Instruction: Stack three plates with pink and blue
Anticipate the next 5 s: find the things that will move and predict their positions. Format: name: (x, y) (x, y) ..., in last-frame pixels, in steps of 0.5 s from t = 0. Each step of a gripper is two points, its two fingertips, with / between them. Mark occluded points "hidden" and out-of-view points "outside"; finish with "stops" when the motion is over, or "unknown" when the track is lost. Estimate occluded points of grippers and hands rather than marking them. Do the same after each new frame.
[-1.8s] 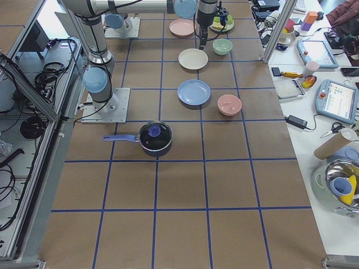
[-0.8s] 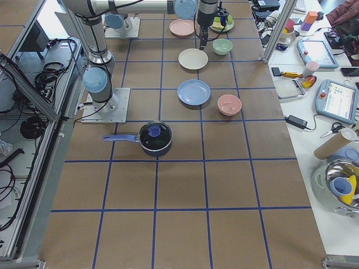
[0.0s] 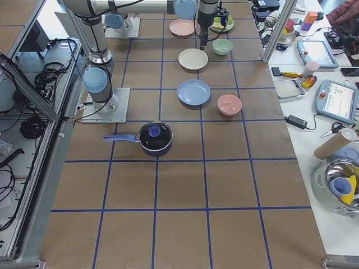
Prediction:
pink plate: (182, 27) (182, 27) (182, 27) (182, 27) (185, 28) (187, 28) (189, 34) (192, 42) (195, 49) (193, 54) (193, 57)
robot's left gripper: outside outside/(191, 2) (187, 17)/(187, 24) (182, 29)/(182, 35) (183, 34)/(183, 37) (186, 33)/(186, 34) (195, 32)/(195, 33) (198, 45)/(198, 45) (198, 53)/(198, 53) (196, 57)/(196, 60) (200, 45)/(202, 53)
robot's right gripper: (201, 38)/(202, 49) (201, 38)/(202, 50) (202, 40)/(203, 52) (203, 51)/(205, 64) (202, 64)/(203, 77) (199, 77)/(200, 90) (197, 84)/(197, 97) (196, 89)/(198, 101) (194, 95)/(195, 107) (194, 99)/(195, 110) (194, 100)/(195, 110)

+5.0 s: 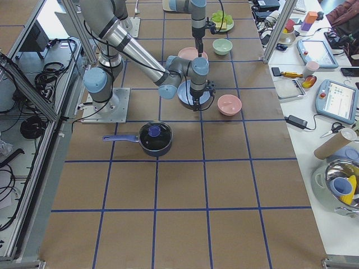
blue plate: (194, 92) (194, 92) (194, 92) (194, 92) (196, 92) (199, 86) (202, 80) (203, 72) (203, 64) (202, 60) (200, 59)
robot's left gripper: (199, 47)/(201, 54) (205, 20)/(208, 28) outside/(202, 6) outside outside outside outside stops
robot's right gripper: (194, 100)/(195, 110) (195, 101)/(196, 110) (195, 103)/(196, 110) (196, 105)/(197, 108) (197, 106)/(197, 106) (199, 101)/(199, 101) (203, 94)/(203, 94) (204, 82)/(204, 82) (203, 74)/(203, 74) (200, 69)/(200, 69) (197, 67)/(197, 67)

